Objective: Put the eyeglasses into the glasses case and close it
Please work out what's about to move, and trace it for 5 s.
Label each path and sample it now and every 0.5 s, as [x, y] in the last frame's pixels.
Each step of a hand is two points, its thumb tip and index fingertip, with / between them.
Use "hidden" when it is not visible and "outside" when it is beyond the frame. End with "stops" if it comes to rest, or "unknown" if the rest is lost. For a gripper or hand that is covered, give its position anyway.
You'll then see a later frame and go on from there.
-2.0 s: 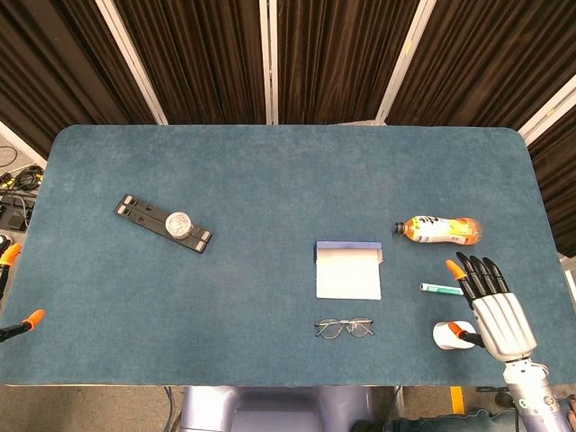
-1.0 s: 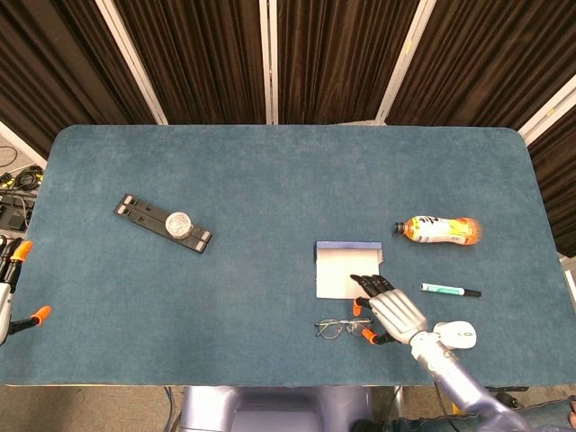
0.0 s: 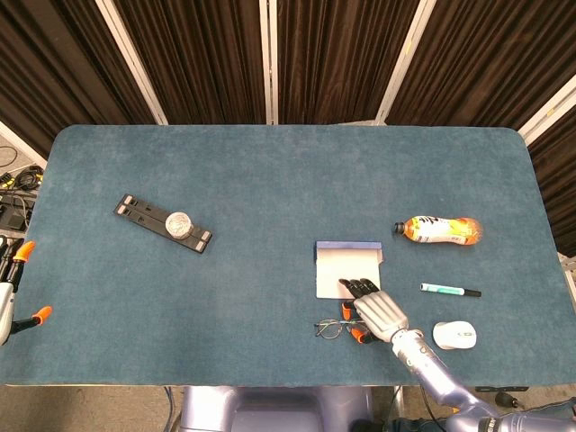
thin-framed eyeglasses: [344, 328] [345, 328] [345, 327] [344, 317] [344, 289] [344, 265] [344, 262] [344, 262] [345, 261] [351, 254] [355, 254]
left robot hand: [50, 308]/[33, 242] [50, 308]/[33, 242] [50, 308]/[33, 242] [49, 308]/[31, 242] [47, 307]/[28, 241] [45, 305]/[25, 239] [45, 304]/[26, 239] [46, 304]/[27, 239] [44, 303]/[24, 238] stops
right robot hand: [353, 330]/[347, 318] [350, 328]/[347, 321] [349, 325]/[347, 320] [348, 315]/[346, 311] [348, 289]/[347, 285] [348, 270]/[347, 252] [347, 271]/[346, 222] [341, 284]/[334, 227] [330, 276]/[322, 220] [330, 264]/[327, 208] [334, 259]/[332, 204]

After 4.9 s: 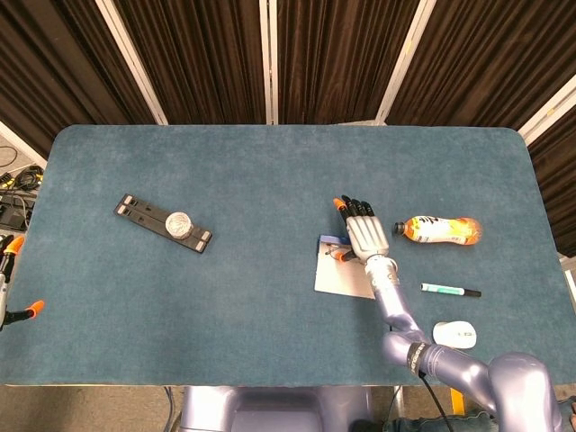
blue folding glasses case: [349, 266] [349, 266] [349, 266] [349, 266] [349, 266] [349, 262] [349, 256] [347, 248] [347, 259] [361, 290] [362, 298]
left robot hand: [42, 302]/[23, 237] [46, 303]/[26, 238] [48, 304]/[29, 239] [48, 304]/[30, 239] [49, 304]/[31, 239] stops
right robot hand: [335, 255]/[335, 200] [331, 274]/[321, 221] [343, 296]/[329, 262] [343, 298]/[332, 268] [344, 298]/[334, 271] [344, 293]/[337, 274] [345, 283]/[339, 271] [348, 270]/[343, 264] [357, 273]/[354, 268] [370, 290]/[366, 286] [369, 295]/[360, 288]

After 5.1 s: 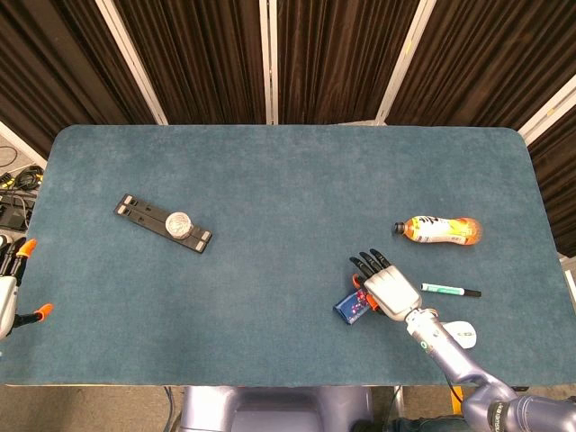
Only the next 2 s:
right robot hand: [368, 295]/[358, 287] [372, 301]/[346, 250] [377, 319]/[342, 274] [372, 312]/[350, 291] [374, 316]/[339, 279]

